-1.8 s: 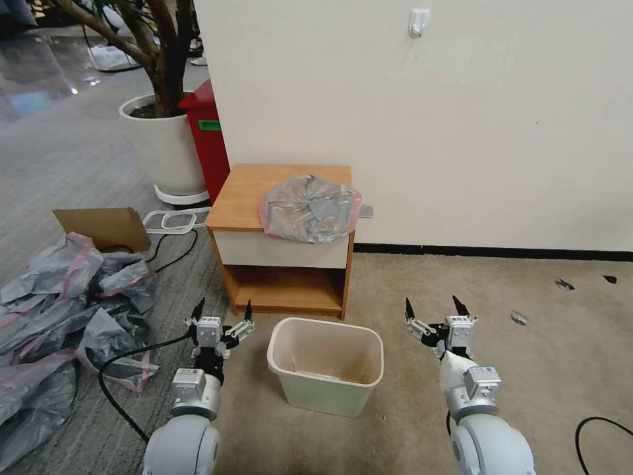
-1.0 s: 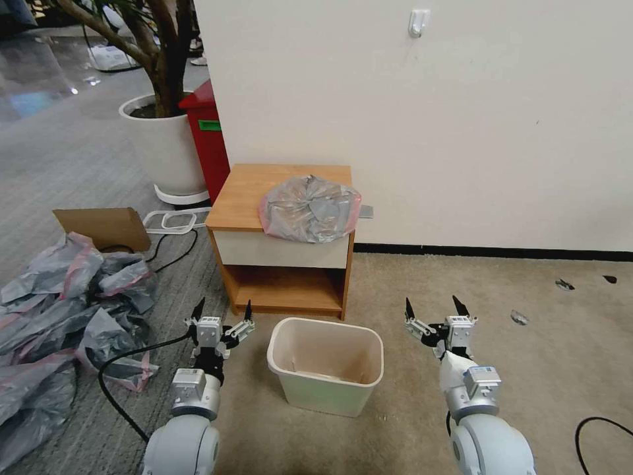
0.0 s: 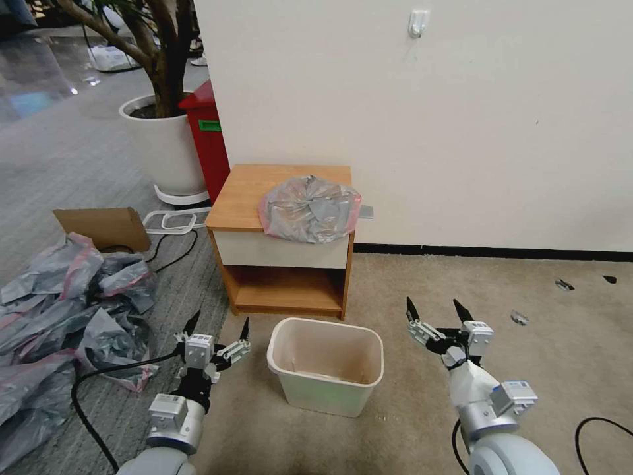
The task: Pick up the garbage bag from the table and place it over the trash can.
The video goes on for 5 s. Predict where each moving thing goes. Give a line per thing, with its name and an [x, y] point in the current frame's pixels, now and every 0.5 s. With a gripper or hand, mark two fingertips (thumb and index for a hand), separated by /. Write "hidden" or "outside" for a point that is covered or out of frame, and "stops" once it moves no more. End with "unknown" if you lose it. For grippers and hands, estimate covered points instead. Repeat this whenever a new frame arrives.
gray garbage bag with pink drawstring: [310, 209] [310, 209] [310, 209] [310, 209] [310, 208] [310, 208] [308, 209] [304, 218] [297, 302] [291, 337] [286, 355]
robot's left gripper: [201, 311]/[249, 317] [186, 308]/[235, 314] [170, 315]/[221, 318] [163, 320]/[216, 321] [161, 326]/[213, 326] [161, 333]/[213, 332] [167, 334]/[217, 334] [168, 333]/[218, 332] [169, 332]/[218, 330] [171, 332]/[221, 331] [178, 334]/[227, 332]
robot's right gripper: [456, 301]/[410, 299] [418, 265]/[389, 253] [386, 240]/[370, 218] [380, 231]/[367, 208] [376, 222]/[365, 202] [370, 217]/[366, 209] [368, 211]/[368, 211] [369, 214]/[369, 214] [361, 271]/[361, 271] [348, 343]/[348, 343] [346, 343]/[343, 341]

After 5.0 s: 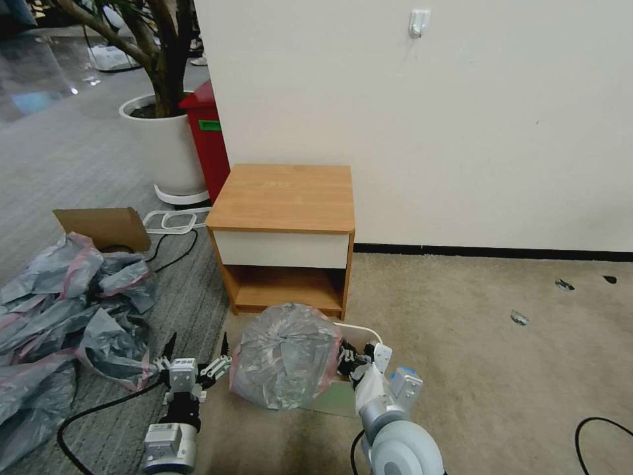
gray garbage bag with pink drawstring: [286, 355] [288, 355] [290, 354] [293, 353] [297, 352] [305, 348] [308, 345] [295, 349] [292, 346] [295, 342] [297, 341]
cream plastic trash can: [325, 366] [325, 366] [325, 366] [325, 366] [325, 366] [325, 366] [325, 366] [320, 365] [320, 356] [325, 353] [329, 352]
robot's left gripper: [178, 334]/[227, 332] [201, 330]/[248, 333] [228, 315]/[271, 323] [228, 342]/[270, 343] [250, 339]/[287, 336] [256, 337]/[292, 334] [273, 344]/[291, 343] [273, 351]/[275, 351] [269, 336]/[271, 336] [272, 326]/[274, 327] [274, 325]/[276, 325]
robot's right gripper: [346, 343]/[343, 341] [371, 334]/[347, 326] [411, 317]/[368, 309] [435, 322]/[389, 310] [447, 326]/[399, 312] [445, 330]/[398, 316] [446, 331]/[399, 316] [438, 331]/[391, 317] [350, 337]/[308, 342] [345, 339]/[308, 343] [343, 333]/[308, 338]

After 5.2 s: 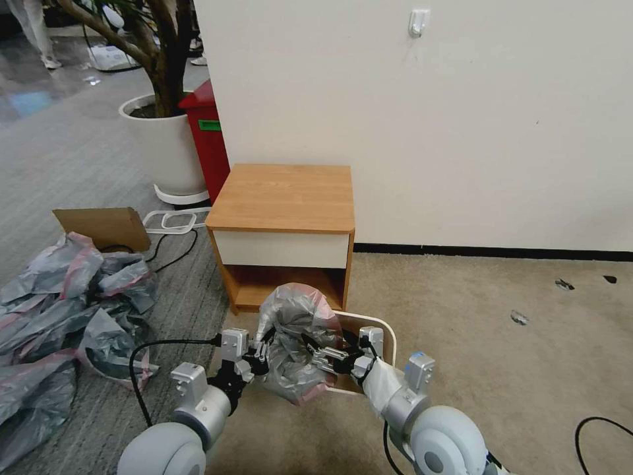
gray garbage bag with pink drawstring: [298, 341] [296, 343] [295, 342] [292, 342] [293, 342] [303, 340] [314, 338] [318, 337] [314, 337] [319, 339] [320, 339]
cream plastic trash can: [329, 351] [328, 352] [328, 352] [324, 352] [320, 356] [319, 351] [318, 346] [315, 342] [310, 338] [315, 337] [318, 335]
human hand: outside outside outside outside outside outside outside outside [2, 200]/[11, 205] [61, 206]/[69, 232] outside
robot's left gripper: [274, 326]/[276, 326] [274, 328]/[276, 328] [273, 326]/[276, 327] [269, 327]/[271, 327] [267, 325]/[269, 325] [265, 311]/[267, 312] [265, 307]/[267, 307] [261, 305]/[263, 306] [257, 309]/[259, 309] [261, 305]/[263, 305] [263, 301]/[264, 301]
robot's right gripper: [339, 329]/[304, 335] [327, 329]/[302, 334] [319, 331]/[313, 332] [313, 329]/[313, 329] [323, 306]/[323, 306] [357, 299]/[357, 299] [389, 303]/[389, 303] [403, 300]/[389, 308] [410, 296]/[378, 318] [435, 312]/[397, 323] [432, 319]/[396, 332]

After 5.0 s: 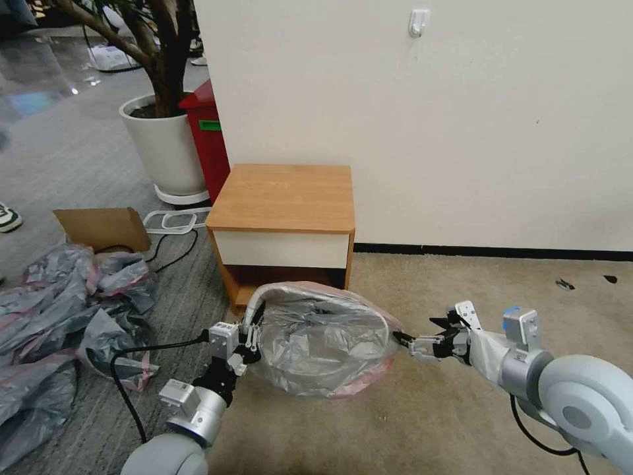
gray garbage bag with pink drawstring: [320, 339] [315, 328] [310, 322] [310, 319] [311, 317] [313, 316] [313, 316] [316, 316] [321, 316] [326, 315] [328, 317]
cream plastic trash can: [318, 335] [310, 328] [304, 323] [304, 320] [304, 318] [306, 317] [307, 317] [310, 317] [315, 317] [320, 316] [321, 318]
robot's left gripper: [263, 301]/[264, 301] [256, 306]/[258, 306] [252, 317]/[254, 316] [254, 314]/[255, 313] [255, 317]/[257, 316] [257, 318]/[259, 317] [258, 318]/[260, 318] [259, 320]/[261, 319] [260, 316]/[261, 316] [269, 321]/[270, 320] [266, 323]/[267, 322]
robot's right gripper: [432, 319]/[396, 332] [436, 314]/[399, 321] [425, 326]/[397, 312] [407, 318]/[395, 299] [390, 312]/[382, 296] [380, 304]/[376, 297] [373, 300]/[373, 300] [381, 298]/[381, 297] [388, 306]/[388, 306] [391, 306]/[391, 306] [415, 301]/[402, 296]

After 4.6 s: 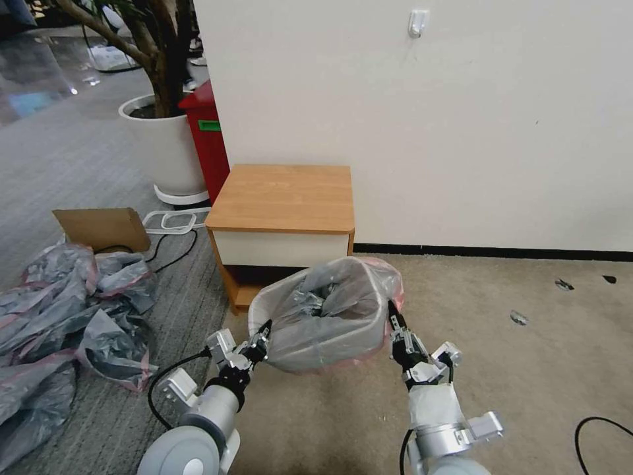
gray garbage bag with pink drawstring: [327, 315] [329, 318] [330, 320] [330, 322] [330, 322] [335, 319] [336, 323] [336, 327] [330, 335] [324, 343] [320, 351]
cream plastic trash can: [320, 316] [322, 319] [323, 321] [323, 323] [324, 323] [331, 322] [335, 323] [336, 326] [330, 336] [324, 345] [320, 354]
robot's left gripper: [269, 321]/[270, 320] [267, 323]/[268, 322] [274, 322]/[276, 321] [273, 322]/[274, 321] [272, 323]/[273, 322] [281, 325]/[282, 324] [287, 325]/[288, 325] [282, 323]/[284, 322] [260, 327]/[262, 326] [254, 325]/[255, 325] [268, 329]/[270, 330]
robot's right gripper: [391, 304]/[391, 304] [415, 302]/[401, 295] [411, 304]/[399, 290] [399, 297]/[392, 289] [396, 290]/[396, 290] [398, 288]/[398, 288] [403, 300]/[402, 300] [409, 309]/[405, 308] [438, 308]/[418, 300] [420, 247]/[376, 270] [327, 337]/[321, 347]

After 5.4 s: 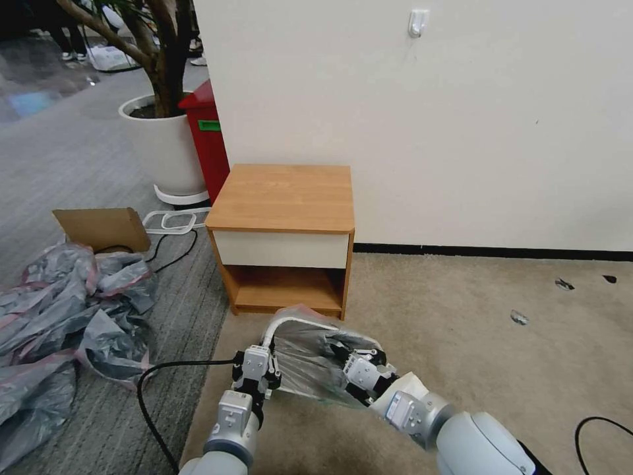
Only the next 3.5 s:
gray garbage bag with pink drawstring: [322, 357] [327, 357] [331, 359] [331, 361] [332, 369] [333, 385] stops
cream plastic trash can: [322, 360] [327, 362] [331, 365] [331, 366] [332, 372] [333, 388] stops
robot's left gripper: [271, 334]/[273, 335] [276, 336]/[278, 336] [285, 338]/[287, 338] [276, 338]/[278, 338] [282, 363]/[284, 363] [283, 379]/[284, 378] [276, 381]/[290, 379] [257, 372]/[293, 371]
robot's right gripper: [332, 345]/[332, 345] [335, 348]/[334, 348] [320, 353]/[320, 354] [332, 352]/[332, 352] [371, 293]/[364, 296] [402, 290]/[370, 303] [419, 287]/[374, 304] [425, 291]/[379, 304]

